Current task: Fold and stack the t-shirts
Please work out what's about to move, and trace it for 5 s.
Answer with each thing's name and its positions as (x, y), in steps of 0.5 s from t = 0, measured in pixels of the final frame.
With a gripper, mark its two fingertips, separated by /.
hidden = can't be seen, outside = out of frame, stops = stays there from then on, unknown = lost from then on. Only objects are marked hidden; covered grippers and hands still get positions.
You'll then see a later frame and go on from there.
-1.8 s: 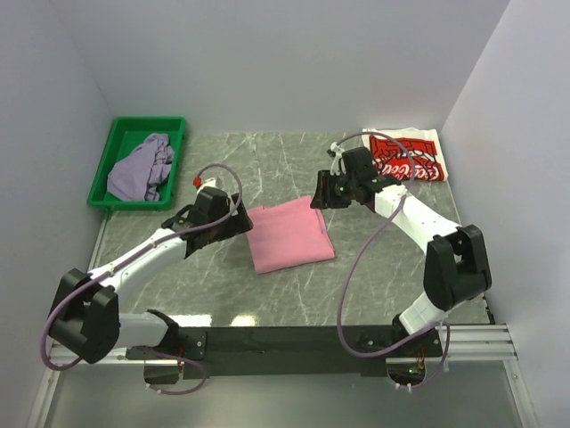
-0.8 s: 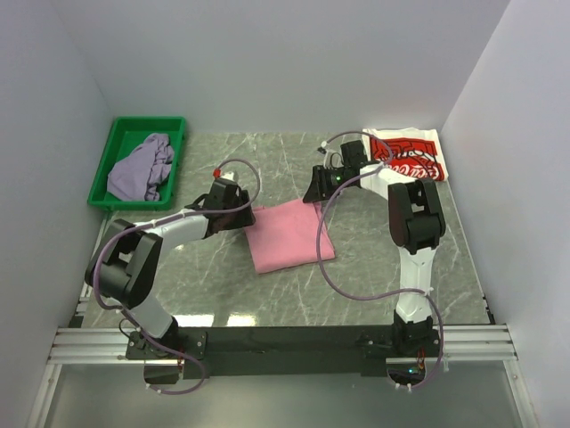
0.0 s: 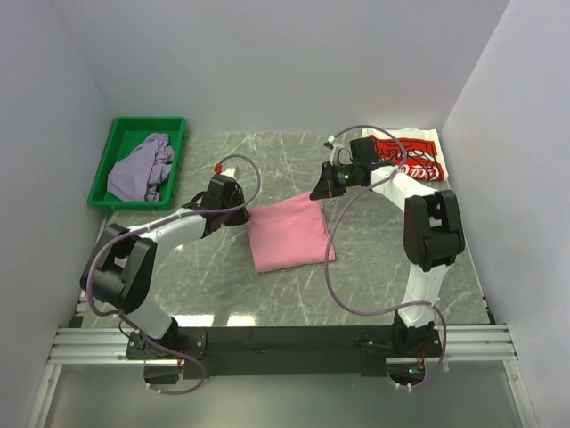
robot's left gripper: (249, 217)/(249, 217) (254, 211)/(254, 211) (249, 208)/(249, 208) (233, 216)/(253, 210) (249, 208)/(258, 204) (242, 205)/(250, 199) (256, 214)/(270, 208) (257, 251)/(260, 249) (257, 251)/(259, 249) (252, 249)/(254, 247) (241, 243)/(261, 233)
robot's right gripper: (311, 197)/(311, 197) (320, 200)/(320, 200) (318, 199)/(318, 199) (316, 193)/(322, 194) (308, 187)/(311, 189) (306, 192)/(309, 195) (283, 218)/(285, 219) (278, 258)/(278, 258) (312, 251)/(312, 251) (316, 223)/(316, 223) (335, 222)/(336, 223)

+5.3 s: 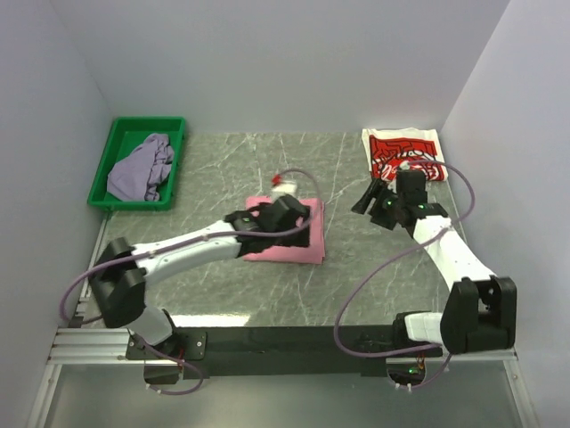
pink folded t-shirt: (284, 230) (284, 230) (284, 230) (284, 230) (284, 230) (283, 226) (317, 188) (348, 164) (379, 141) (389, 143) (392, 146)
robot's left gripper: (280, 233)/(307, 236) (306, 253)/(322, 265) (313, 256)/(323, 265) (316, 259)/(316, 259) (317, 254)/(317, 254) (317, 250)/(324, 254) (238, 194)/(268, 193) (170, 209)/(199, 198) (172, 213)/(201, 203) stops
robot's right gripper: (354, 209)/(371, 219) (371, 239)/(391, 254) (369, 242)/(387, 256) (348, 236)/(362, 249) (304, 228)/(315, 241) (299, 229)/(299, 229) (332, 190)/(332, 190) (374, 156)/(375, 155) (387, 136)/(388, 136) (402, 141)/(402, 141) (407, 145)/(407, 145)

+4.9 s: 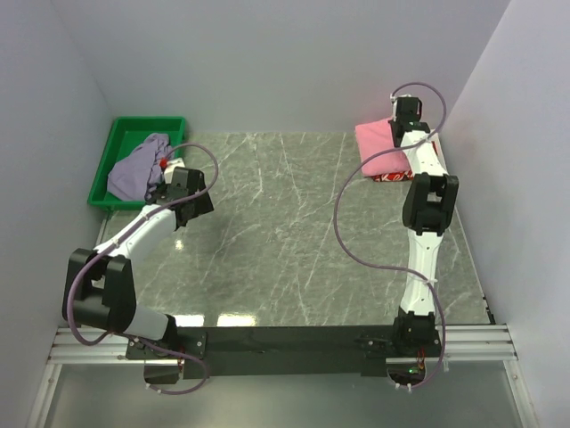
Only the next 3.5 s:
pink folded t-shirt: (392, 146) (396, 147) (400, 147) (403, 147) stops
robot's left gripper: (174, 216)/(202, 207) (174, 217)/(203, 208) (174, 218)/(203, 208) (176, 219)/(204, 210) (177, 218)/(205, 210) (177, 218)/(206, 209) (165, 199)/(195, 186) (96, 208)/(123, 183)
robot's right gripper: (407, 144)/(407, 144) (412, 148)/(412, 148) (416, 149)/(417, 149) (421, 146)/(421, 146) (421, 145)/(431, 143) (429, 140)/(448, 138) (433, 110)/(460, 121) (432, 186)/(462, 202)

